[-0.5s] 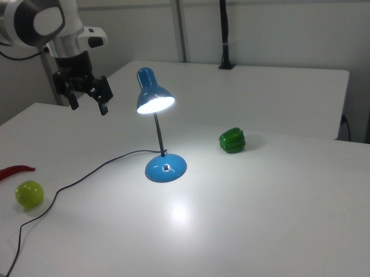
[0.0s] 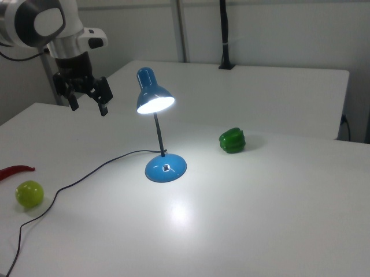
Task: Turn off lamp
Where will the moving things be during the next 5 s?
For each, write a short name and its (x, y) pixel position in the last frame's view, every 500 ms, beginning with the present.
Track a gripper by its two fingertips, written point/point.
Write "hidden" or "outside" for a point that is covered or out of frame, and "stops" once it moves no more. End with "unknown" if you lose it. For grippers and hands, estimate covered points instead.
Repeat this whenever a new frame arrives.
black two-finger robot gripper: (76, 109)/(103, 115) (81, 113)/(98, 116) (87, 116)/(93, 118) (92, 131)/(97, 132) (98, 145)/(102, 146) (106, 159)/(109, 160) (129, 171)/(132, 172) (152, 183)/(155, 184) (161, 180)/(165, 179) (166, 177)/(170, 176) (167, 175)/(172, 173)

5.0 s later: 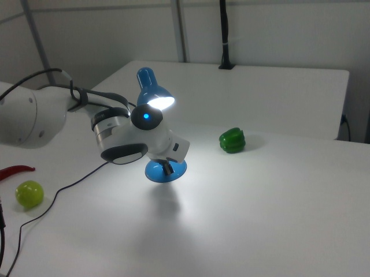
black two-finger robot gripper: (167, 174)/(172, 173) (167, 175)/(172, 173) (167, 175)/(171, 173) (167, 176)/(172, 174) (169, 179)/(174, 177) (172, 182)/(177, 180) (161, 176)/(173, 182) (143, 165)/(167, 185) (126, 135)/(149, 158) (108, 115)/(130, 135) (90, 112)/(114, 123)

